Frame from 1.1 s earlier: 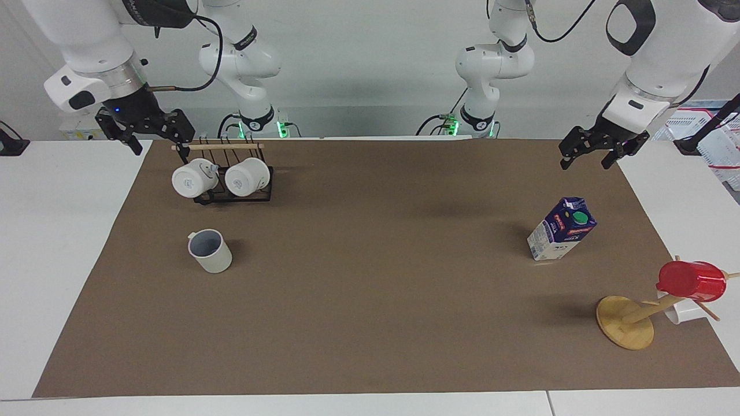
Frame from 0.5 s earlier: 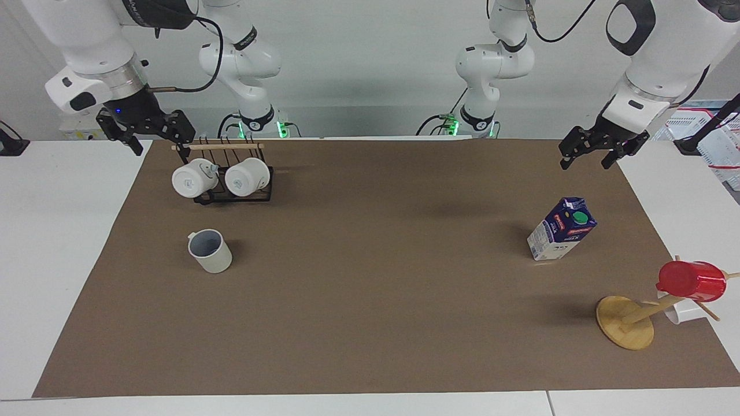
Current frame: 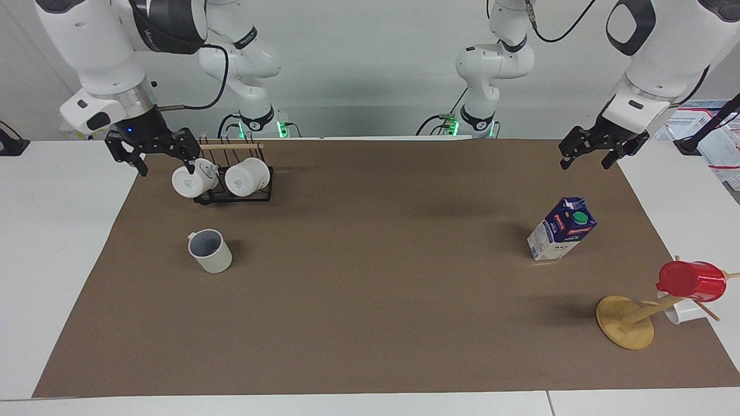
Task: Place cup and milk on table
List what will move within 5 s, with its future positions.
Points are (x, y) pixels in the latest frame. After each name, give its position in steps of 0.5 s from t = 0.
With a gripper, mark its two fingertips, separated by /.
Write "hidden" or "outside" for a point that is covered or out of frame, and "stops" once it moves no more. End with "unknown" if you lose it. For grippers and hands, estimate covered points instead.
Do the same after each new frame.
white cup with dark interior: (209, 251) (209, 251) (209, 251) (209, 251) (209, 251) (209, 246) (254, 236) (318, 232) (349, 233) (357, 237) (358, 238)
blue and white milk carton: (562, 229) (562, 229) (562, 229) (562, 229) (562, 229) (562, 229) (562, 229) (567, 226) (551, 223) (507, 225) (446, 226)
robot's left gripper: (566, 167)/(604, 166) (565, 166)/(604, 166) (566, 181)/(605, 180) (571, 203)/(605, 200) (562, 220)/(596, 217) (559, 224)/(591, 220) (561, 225)/(584, 222) (570, 221)/(584, 219) (576, 210)/(591, 208) (519, 214)/(535, 213) (446, 219)/(461, 216)
robot's right gripper: (147, 173)/(191, 171) (145, 228)/(187, 215) (170, 257)/(205, 238) (177, 262)/(209, 242) (193, 263)/(210, 252) (195, 256)/(197, 255) (231, 241)/(233, 241) (306, 231)/(308, 231) (337, 232)/(338, 232) (341, 238)/(342, 238) (341, 239)/(348, 239)

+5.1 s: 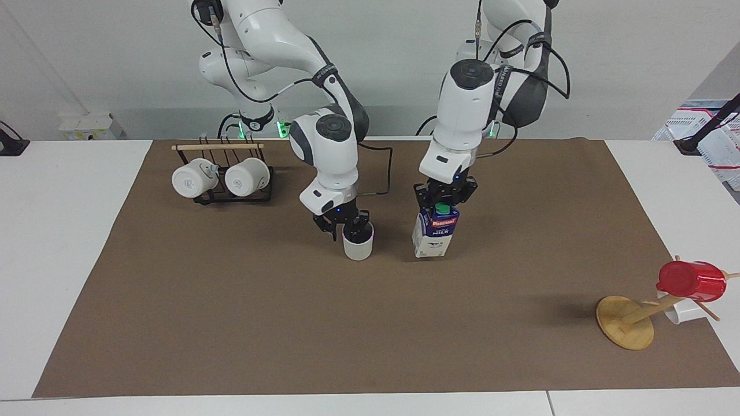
blue and white milk carton: (436, 226) (409, 230) (398, 232) stops
robot's left gripper: (436, 218)/(451, 215) (401, 224)/(417, 223) (390, 222)/(405, 221) (390, 223)/(407, 221) (381, 218)/(416, 215) (420, 211)/(456, 204) (490, 212)/(527, 207) (557, 190)/(594, 188) (564, 176)/(602, 175) stops
robot's right gripper: (338, 239)/(349, 239) (279, 228)/(315, 230) (218, 202)/(260, 205) (169, 157)/(213, 162) (140, 152)/(183, 158) (120, 153)/(164, 158) (124, 154)/(168, 158) (127, 154)/(171, 157) stops

